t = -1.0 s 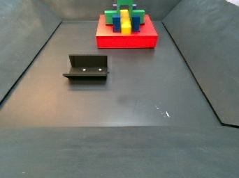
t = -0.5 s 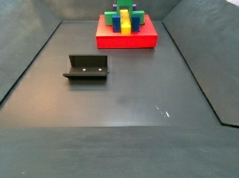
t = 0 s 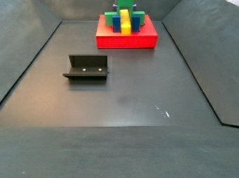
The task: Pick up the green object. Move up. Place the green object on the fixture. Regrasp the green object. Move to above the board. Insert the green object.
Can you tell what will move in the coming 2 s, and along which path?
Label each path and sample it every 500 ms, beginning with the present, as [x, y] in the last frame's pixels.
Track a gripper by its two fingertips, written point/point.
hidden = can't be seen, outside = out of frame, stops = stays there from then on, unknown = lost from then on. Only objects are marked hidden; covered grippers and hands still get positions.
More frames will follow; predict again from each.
green arch block: [125, 14] [125, 13] [126, 13] [126, 15] [125, 19]
gripper: [119, 3]/[128, 3] [119, 2]/[128, 2] [120, 2]/[129, 3] [121, 2]/[130, 3] [119, 8]/[128, 8]

